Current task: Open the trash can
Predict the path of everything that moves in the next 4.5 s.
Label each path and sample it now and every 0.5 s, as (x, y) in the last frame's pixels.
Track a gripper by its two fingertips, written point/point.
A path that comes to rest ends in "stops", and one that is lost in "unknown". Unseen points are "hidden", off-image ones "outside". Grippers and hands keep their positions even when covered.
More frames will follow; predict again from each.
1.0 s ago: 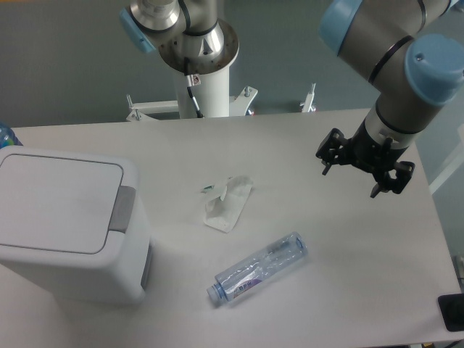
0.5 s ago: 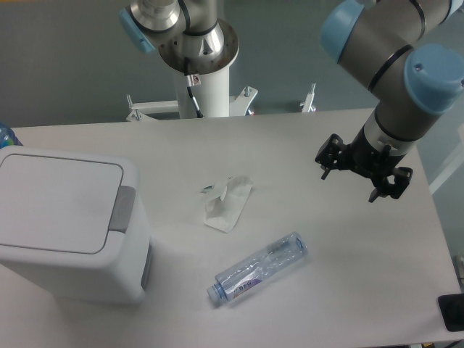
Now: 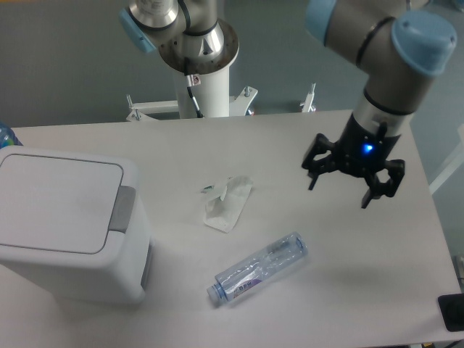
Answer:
white trash can lid: (57, 204) (57, 204) (57, 204) (57, 204) (57, 204) (56, 202) (32, 185) (4, 166) stops
gripper: (367, 199)/(318, 183) (302, 225)/(250, 208) (235, 230)/(181, 216) (191, 225)/(139, 209) (182, 225)/(130, 210) (180, 226)/(128, 212) (180, 227)/(129, 213) (182, 225)/(130, 210) (271, 228)/(216, 223) (340, 228)/(289, 218)

